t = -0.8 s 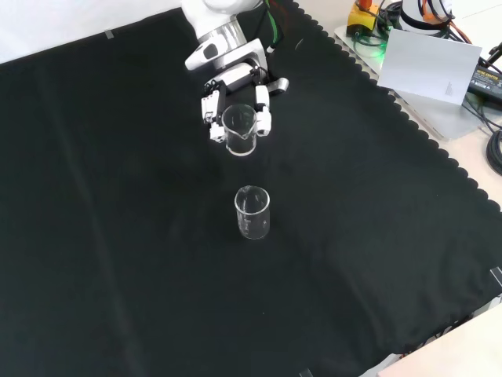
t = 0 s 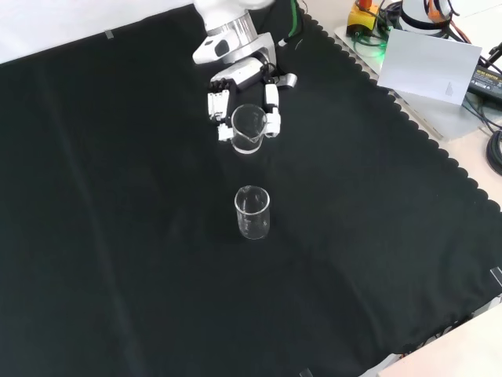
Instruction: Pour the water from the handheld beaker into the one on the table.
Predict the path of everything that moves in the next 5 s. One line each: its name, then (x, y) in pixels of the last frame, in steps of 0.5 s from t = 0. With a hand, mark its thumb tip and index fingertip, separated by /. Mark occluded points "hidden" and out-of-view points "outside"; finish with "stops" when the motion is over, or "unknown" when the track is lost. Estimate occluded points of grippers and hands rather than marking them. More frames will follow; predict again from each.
clear glass beaker: (248, 128) (248, 139) (247, 148) (247, 156) (246, 165) (246, 165) (247, 164) (249, 163) stops
white five-fingered robot hand: (271, 133)/(226, 137) (271, 144)/(225, 149) (269, 154)/(224, 158) (268, 163)/(223, 168) (266, 173)/(221, 177) (265, 172)/(221, 177) (266, 170)/(221, 176) (267, 170)/(222, 177) (269, 170)/(225, 178) stops

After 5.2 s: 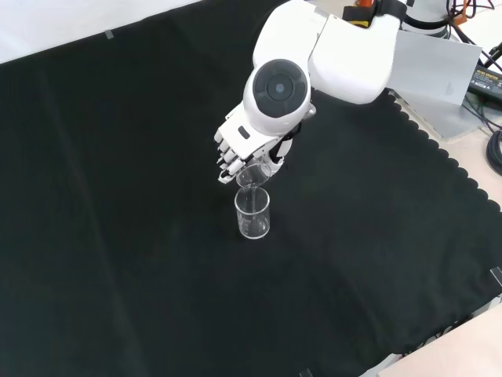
clear glass beaker: (253, 164) (254, 164) (256, 165) (258, 167) (259, 167) (260, 166) (260, 165) (258, 162) (254, 155) (248, 147) (240, 141)
white five-fingered robot hand: (272, 170)/(226, 180) (273, 170)/(227, 181) (275, 171)/(229, 182) (278, 173)/(232, 183) (279, 173)/(232, 184) (279, 172)/(233, 183) (279, 171)/(233, 180) (277, 168)/(231, 175) (275, 162)/(228, 167) (271, 154)/(222, 158) (262, 147)/(214, 150)

